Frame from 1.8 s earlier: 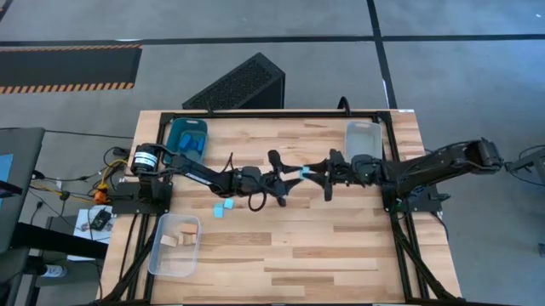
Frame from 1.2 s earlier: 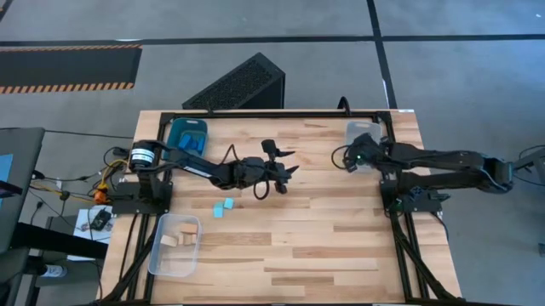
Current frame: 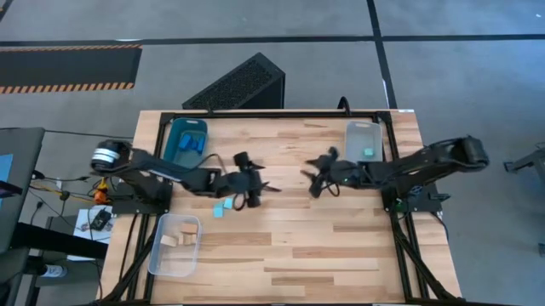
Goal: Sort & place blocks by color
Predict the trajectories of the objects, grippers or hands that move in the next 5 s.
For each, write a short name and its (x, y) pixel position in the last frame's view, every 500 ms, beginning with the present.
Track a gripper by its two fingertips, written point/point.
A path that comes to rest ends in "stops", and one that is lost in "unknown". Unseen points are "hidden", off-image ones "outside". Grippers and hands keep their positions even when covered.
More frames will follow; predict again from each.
turquoise block: (228, 203) (228, 203) (228, 203) (228, 202) (228, 201) (241, 193) (278, 173) (307, 161) hidden hidden hidden
robot's left gripper: (266, 168)/(269, 181) (231, 184)/(232, 198) (221, 174)/(225, 187) (220, 174)/(225, 187) (220, 174)/(225, 187) (218, 175)/(222, 187) (222, 175)/(227, 187) (233, 180)/(237, 192) stops
robot's right gripper: (301, 170)/(307, 161) (256, 194)/(258, 181) (231, 211)/(233, 196) (227, 209)/(229, 192) (228, 205)/(229, 195) (235, 202)/(236, 194) (274, 178)/(278, 170) (329, 153)/(336, 148) (356, 143)/(363, 139) (356, 147)/(364, 142) (352, 142)/(362, 136)

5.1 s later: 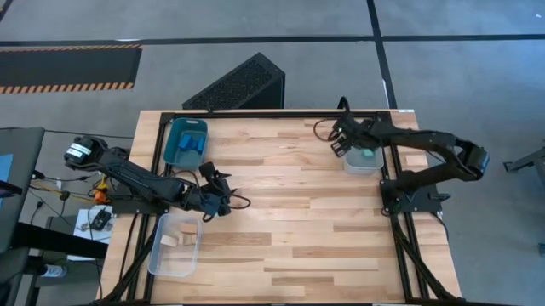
turquoise wedge block: hidden (218, 210) (218, 210) (218, 210) (218, 210) (218, 210) (218, 210) (216, 209) (228, 211) (262, 205) (277, 200)
robot's left gripper: (232, 176)/(236, 188) (230, 172)/(235, 184) (230, 172)/(235, 185) (230, 173)/(234, 186) (226, 169)/(231, 182) (223, 168)/(228, 181) stops
robot's right gripper: (344, 141)/(354, 135) (294, 165)/(301, 155) (262, 192)/(265, 180) (245, 207)/(246, 194) (232, 212)/(232, 198) (220, 226)/(218, 211) (220, 229)/(216, 208) (219, 226)/(217, 208) (224, 216)/(224, 209) (258, 204)/(258, 204) (288, 190)/(288, 190)

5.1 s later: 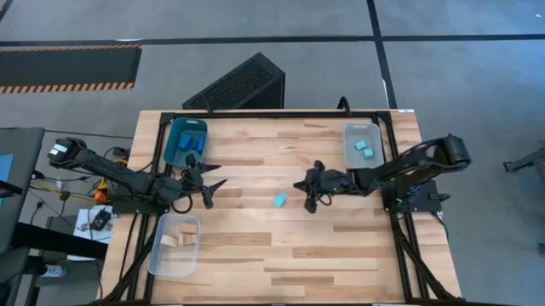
turquoise wedge block: (279, 200) (279, 200) (276, 201) (271, 200) (271, 199) (271, 198) (273, 196) (277, 194) (314, 173) (350, 156) (357, 156)
robot's left gripper: (221, 167)/(227, 179) (224, 169)/(229, 182) (237, 175)/(240, 189) (241, 175)/(244, 188) stops
robot's right gripper: (292, 187)/(292, 186) (286, 200)/(288, 189) (278, 212)/(279, 197) (280, 205)/(280, 205) (279, 205)/(280, 197) (270, 205)/(271, 188) (273, 201)/(274, 192) (278, 198)/(278, 193) (315, 176)/(317, 171) (352, 156)/(357, 153) (360, 155)/(368, 153)

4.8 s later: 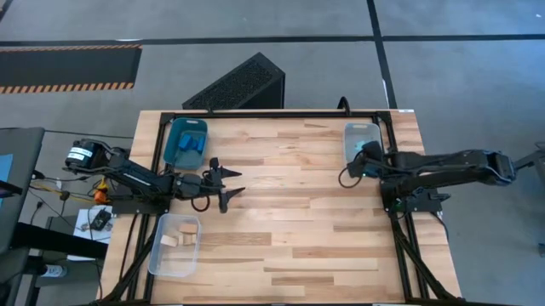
robot's left gripper: (242, 175)/(246, 187) (241, 172)/(245, 184) (227, 163)/(231, 175) (218, 168)/(218, 168) (210, 163)/(210, 164) (205, 162)/(206, 163) (210, 166)/(210, 167) (211, 172)/(211, 173) (211, 167)/(211, 168) (211, 162)/(212, 163) (211, 163)/(212, 163)
robot's right gripper: (360, 154)/(366, 152) (356, 155)/(369, 150) (335, 165)/(340, 157) (341, 184)/(341, 183) (350, 182)/(350, 182) (353, 184)/(353, 184) (347, 187)/(347, 187) (345, 190)/(345, 190) (343, 186)/(343, 185) stops

